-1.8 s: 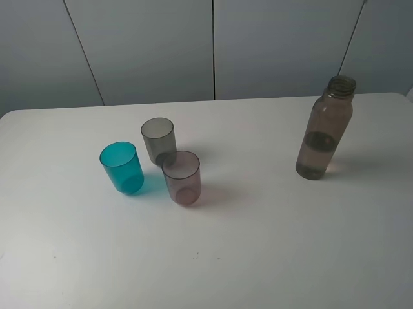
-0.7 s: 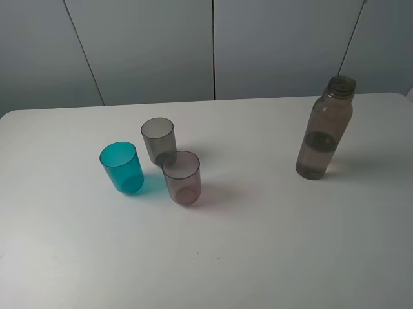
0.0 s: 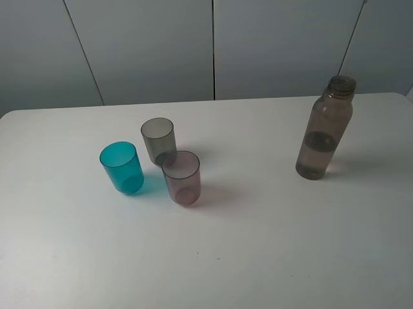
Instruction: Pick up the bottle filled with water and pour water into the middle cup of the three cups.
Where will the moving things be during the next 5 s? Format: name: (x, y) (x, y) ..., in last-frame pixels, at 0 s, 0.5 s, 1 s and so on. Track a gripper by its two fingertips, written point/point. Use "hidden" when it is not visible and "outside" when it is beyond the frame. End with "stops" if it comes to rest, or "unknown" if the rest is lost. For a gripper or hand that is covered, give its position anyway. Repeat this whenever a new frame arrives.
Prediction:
black robot gripper: outside outside (354, 79)/(355, 73) (329, 128)/(331, 123) (322, 169)/(323, 164) (309, 183)/(326, 173) (303, 171)/(330, 161) (298, 155)/(335, 146) (294, 147)/(333, 138) (291, 140)/(331, 131) (292, 134)/(331, 126)

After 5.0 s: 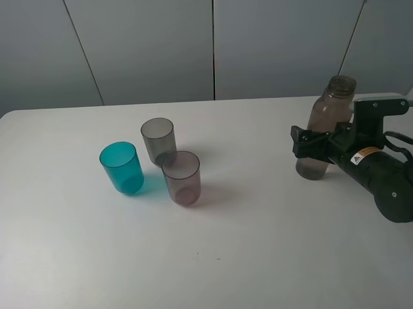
brown translucent bottle: (325, 129) (326, 128) (325, 127) (325, 102) (301, 66) (248, 51) (224, 53) (211, 62) (204, 70) (202, 77) (201, 82)
black robot gripper: (292, 134)/(331, 126) (292, 133)/(331, 125) (296, 132)/(330, 125) (297, 109)/(329, 103) (274, 78)/(306, 72) (227, 66)/(257, 61) (207, 69)/(234, 56) (199, 77)/(220, 53) (195, 86)/(211, 54) (198, 95)/(206, 60) (200, 102)/(201, 65)

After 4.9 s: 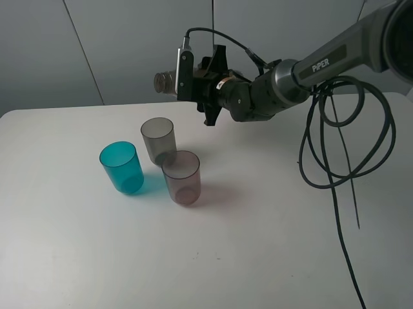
brown translucent bottle: (201, 82) (199, 82) (197, 83) (196, 83) (196, 82) (194, 77) (190, 73) (184, 70) (181, 70) (180, 69) (204, 53)
black robot gripper: (199, 102)/(202, 64) (202, 102)/(197, 65) (204, 102)/(191, 66) (206, 101)/(189, 67) (207, 99)/(186, 67) (206, 95)/(182, 63) (204, 90)/(176, 60) (200, 85)/(168, 58) (198, 85)/(164, 59) (185, 90)/(172, 52) (194, 67)/(220, 43)

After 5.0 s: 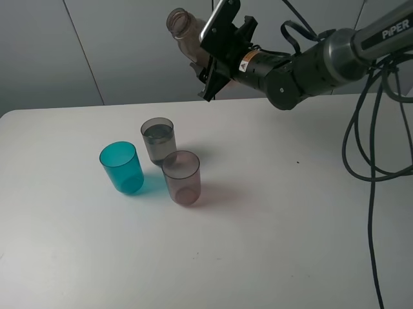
brown translucent bottle: (201, 52) (230, 68) (258, 85) (265, 93) stops
black robot gripper: (192, 66)/(217, 41) (215, 80)/(244, 64) (238, 93)/(270, 86) (244, 99)/(277, 95) (243, 105)/(280, 98) (251, 123)/(289, 116) (278, 124)/(302, 118) (309, 89)/(316, 84) outside outside outside

